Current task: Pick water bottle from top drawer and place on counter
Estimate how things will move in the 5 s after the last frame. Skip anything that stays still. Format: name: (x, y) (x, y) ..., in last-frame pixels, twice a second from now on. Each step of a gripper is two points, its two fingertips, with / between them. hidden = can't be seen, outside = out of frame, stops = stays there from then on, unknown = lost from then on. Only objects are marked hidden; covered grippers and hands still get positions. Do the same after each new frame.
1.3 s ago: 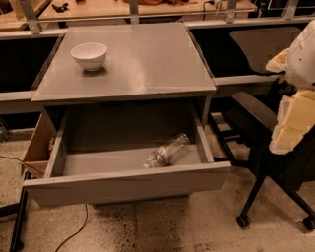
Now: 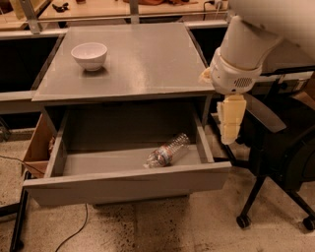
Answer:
clear plastic water bottle: (167, 151) (167, 151) (167, 151) (167, 151) (167, 151) (167, 151) (167, 151) (167, 151) (166, 152) (166, 149) (172, 145)
robot gripper with yellow fingers: (227, 142)/(200, 79) (216, 145)/(182, 92) (204, 146)/(163, 105) (193, 148)/(150, 111) (185, 151)/(143, 114) (179, 154)/(140, 116) (179, 157)/(143, 120) (181, 160)/(146, 124) (180, 162)/(151, 132) (177, 153)/(164, 138) (183, 147)/(173, 134)

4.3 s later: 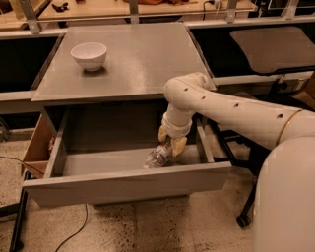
clear plastic water bottle: (164, 150) (170, 146) (172, 133) (172, 114) (167, 89) (161, 69) (147, 61) (135, 63) (132, 71) (131, 76) (133, 77)
robot gripper with yellow fingers: (175, 156)/(161, 140) (181, 149)/(170, 136) (182, 136)/(174, 123) (181, 120)/(176, 105) (176, 96)/(172, 80) (169, 77)/(167, 62) (157, 68)/(154, 53) (147, 68)/(141, 53) (145, 75)/(136, 61) (143, 79)/(134, 66) (147, 81)/(134, 62)

